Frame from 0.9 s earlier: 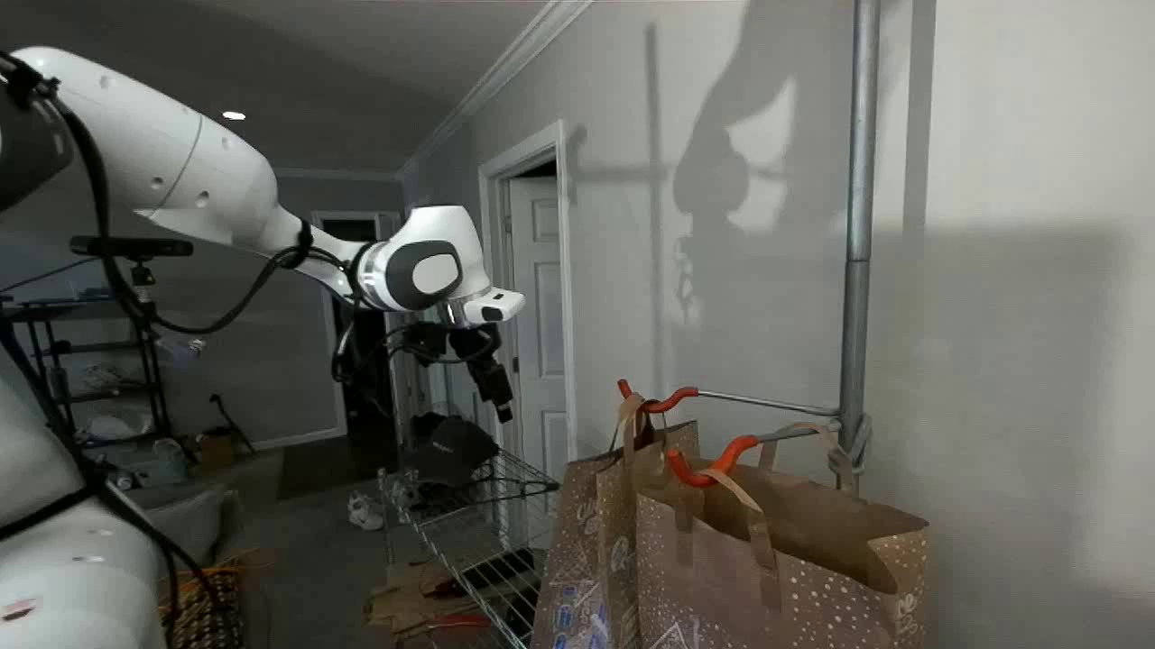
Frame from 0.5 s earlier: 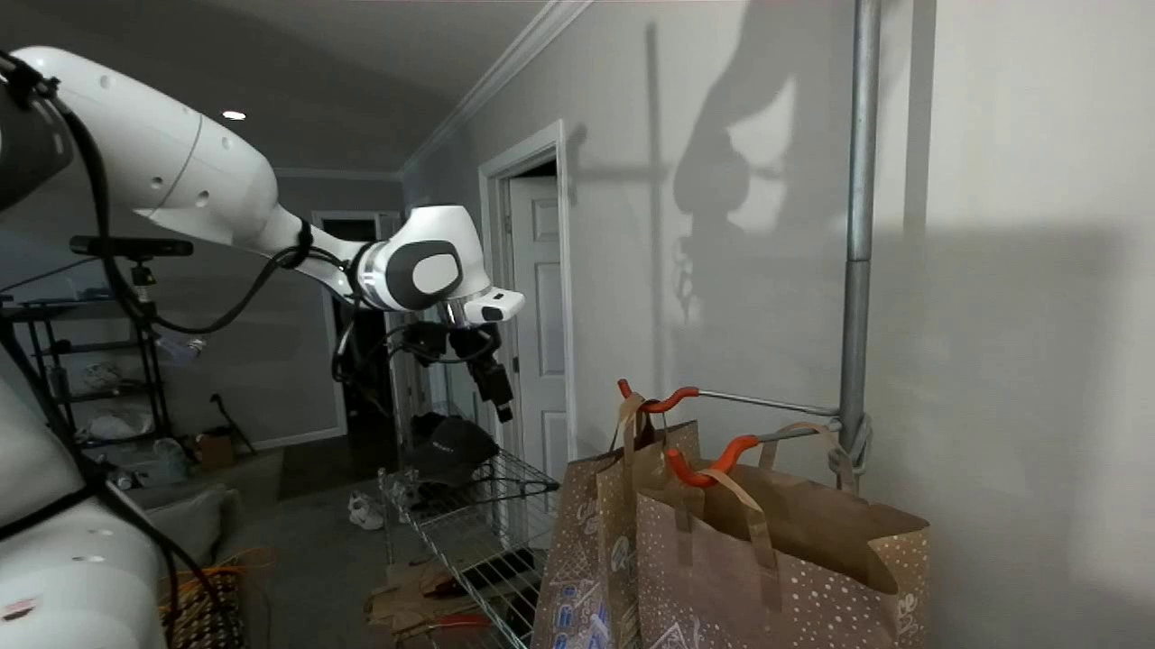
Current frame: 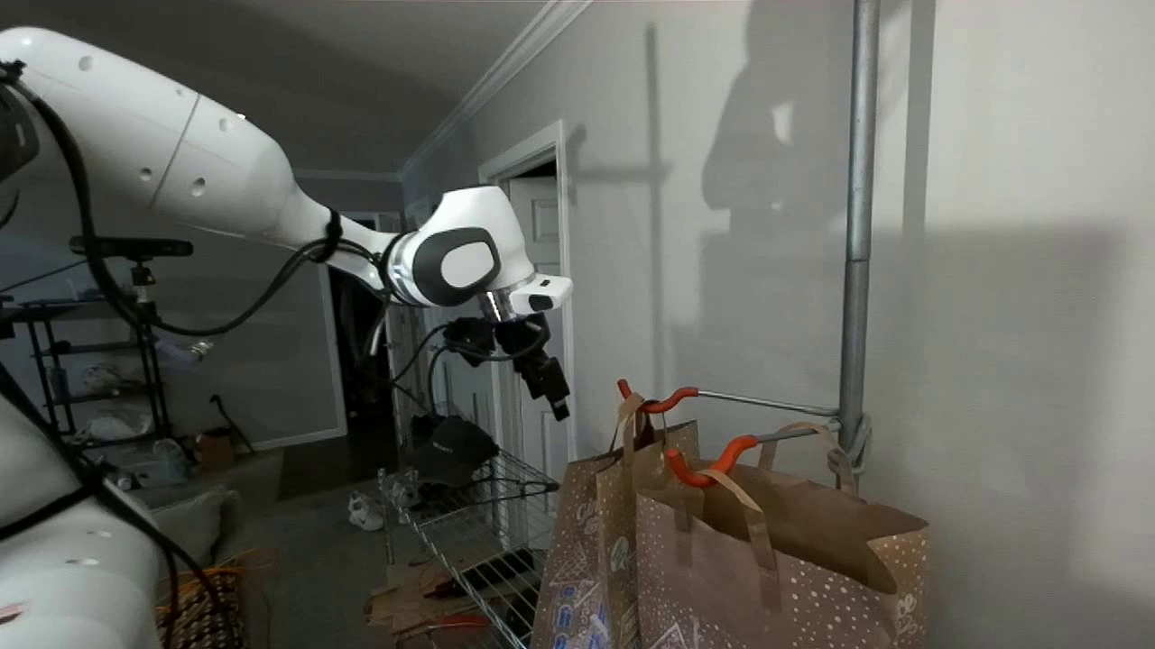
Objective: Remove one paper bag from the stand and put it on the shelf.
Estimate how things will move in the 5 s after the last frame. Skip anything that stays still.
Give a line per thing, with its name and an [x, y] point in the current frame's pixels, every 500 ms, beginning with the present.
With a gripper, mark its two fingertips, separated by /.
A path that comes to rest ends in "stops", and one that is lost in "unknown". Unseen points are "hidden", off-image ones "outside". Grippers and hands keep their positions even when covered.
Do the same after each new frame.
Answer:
brown paper bag with house print: [617, 548] [617, 548] [617, 548] [617, 548] [618, 549] [619, 550] [619, 550] [627, 548] [633, 533] [614, 517] [610, 517]
gripper: [560, 417]/[539, 397] [592, 424]/[563, 414] [601, 419]/[567, 408] [624, 416]/[577, 412] [637, 421]/[589, 419] [654, 421]/[606, 422] [651, 431]/[617, 431] [650, 436]/[640, 435] [648, 411]/[646, 411] [614, 392]/[612, 392] [604, 397]/[602, 397]

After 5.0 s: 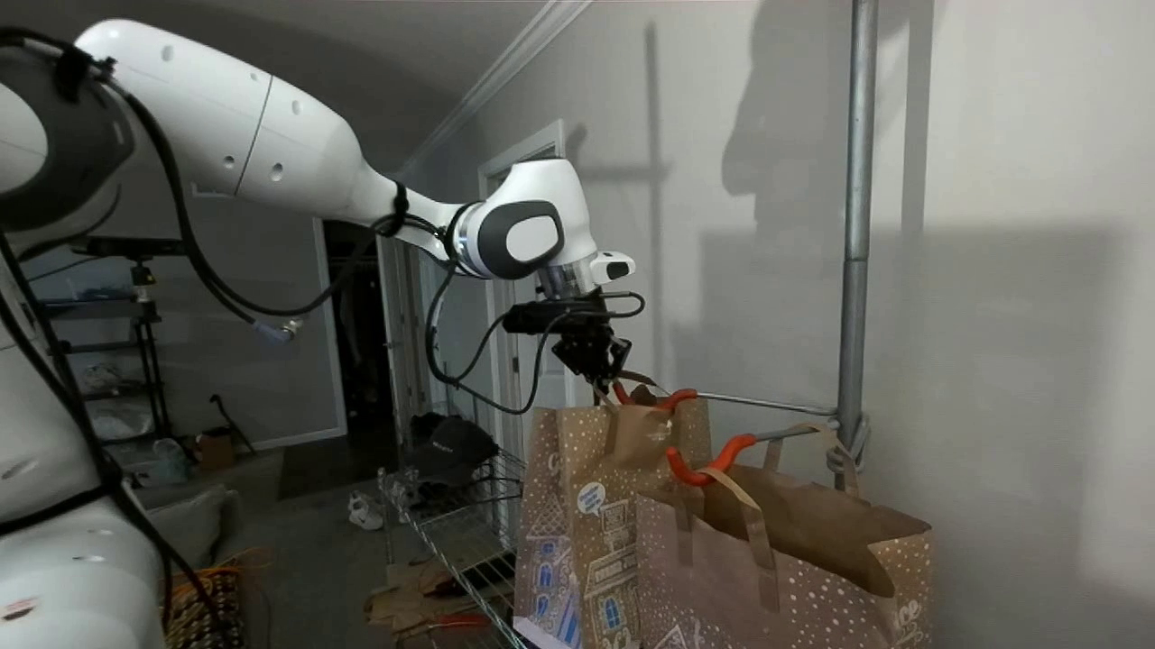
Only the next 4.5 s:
brown paper bag with house print: [610, 517] [605, 494] [609, 509] [603, 524] [585, 532] [570, 525] [557, 490] [565, 468] [569, 480] [558, 496]
gripper: [604, 397]/[602, 397] [610, 372]/[608, 372] [597, 385]/[594, 385] [589, 417]/[586, 417] [587, 431]/[585, 431] [563, 402]/[562, 401] [544, 373]/[543, 372] [563, 366]/[562, 365] [571, 371]/[569, 369] [574, 372]/[558, 366]

